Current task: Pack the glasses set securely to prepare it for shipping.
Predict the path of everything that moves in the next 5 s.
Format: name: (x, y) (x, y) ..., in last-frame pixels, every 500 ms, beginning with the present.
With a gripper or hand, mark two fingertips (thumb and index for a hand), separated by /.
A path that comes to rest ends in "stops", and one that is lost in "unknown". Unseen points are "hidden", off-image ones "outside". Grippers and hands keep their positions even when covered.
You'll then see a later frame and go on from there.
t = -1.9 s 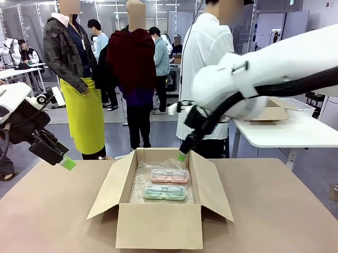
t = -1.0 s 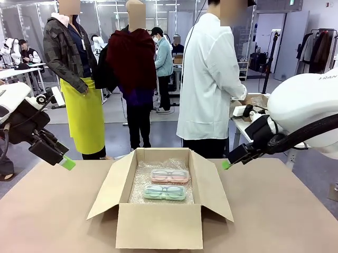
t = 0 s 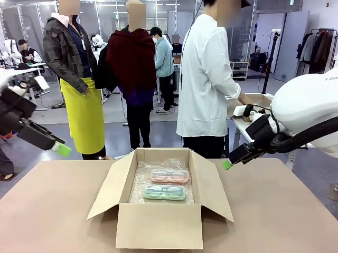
hand on the left: (253, 102)/(253, 107) (246, 104)/(246, 110) (242, 105)/(241, 112) (242, 106)/(241, 113) (241, 108)/(239, 114) stops
robot's left gripper: (68, 153)/(64, 145) (60, 151)/(55, 155) (71, 170)/(67, 180) (75, 173)/(72, 186) (77, 174)/(74, 188) (86, 183)/(82, 199) (92, 183)/(89, 200) (98, 185)/(95, 202) (99, 185)/(98, 203) (102, 189)/(102, 197) (100, 187)/(100, 190)

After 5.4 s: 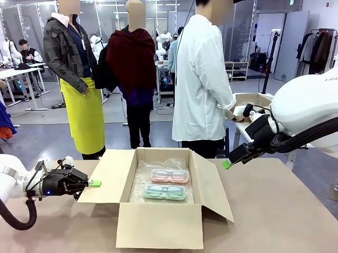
cardboard box with glasses cases: (160, 193) (138, 198) (116, 202) (91, 202) (66, 201) (59, 198) stops
pink glasses case: (170, 176) (153, 179) (135, 182) (111, 181) (88, 180) (82, 179) stops
green glasses case: (165, 192) (145, 196) (126, 200) (101, 199) (76, 198) (70, 196) stops
cardboard box with only bubble wrap: (251, 108) (251, 108) (251, 108) (251, 108) (251, 108) (249, 104) (247, 95) (233, 88) (200, 89) (183, 101) (182, 129)
hand on the left: (240, 109)/(238, 115) (240, 109)/(238, 115) (240, 109)/(238, 115) (241, 108)/(239, 114) (241, 107)/(240, 114) (239, 104)/(239, 110) (233, 97)/(235, 102) (213, 91)/(214, 97) (174, 90)/(174, 98) (145, 95)/(142, 110) (145, 102)/(139, 110)
hand on the right: outside outside outside outside outside outside (222, 86)/(224, 90) (219, 73)/(220, 78) (210, 71)/(212, 80) (211, 88)/(212, 103) (202, 113)/(207, 118)
robot's left gripper: (101, 187)/(101, 188) (87, 188)/(87, 189) (49, 195)/(49, 196) (11, 196)/(12, 197) outside outside outside outside outside outside outside

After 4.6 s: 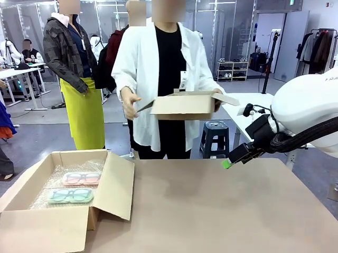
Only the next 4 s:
cardboard box with only bubble wrap: (186, 105) (181, 135) (171, 167) (164, 192) stops
hand on the left: (141, 99)/(138, 115) (146, 103)/(139, 109) (138, 128)/(131, 130) (131, 149)/(125, 149) (129, 153)/(123, 153) (132, 149)/(128, 152) (158, 146)/(155, 149) (170, 145)/(167, 149) (173, 145)/(170, 149)
hand on the right: (214, 92)/(216, 108) (199, 118)/(205, 121) (196, 136)/(201, 139) (192, 149)/(198, 153) (186, 145)/(193, 150) (193, 138)/(198, 146) (226, 140)/(224, 145) (226, 144)/(223, 150) (223, 146)/(220, 152)
robot's left gripper: outside outside (47, 119)/(38, 118) (65, 132)/(55, 127) (67, 140)/(58, 135) stops

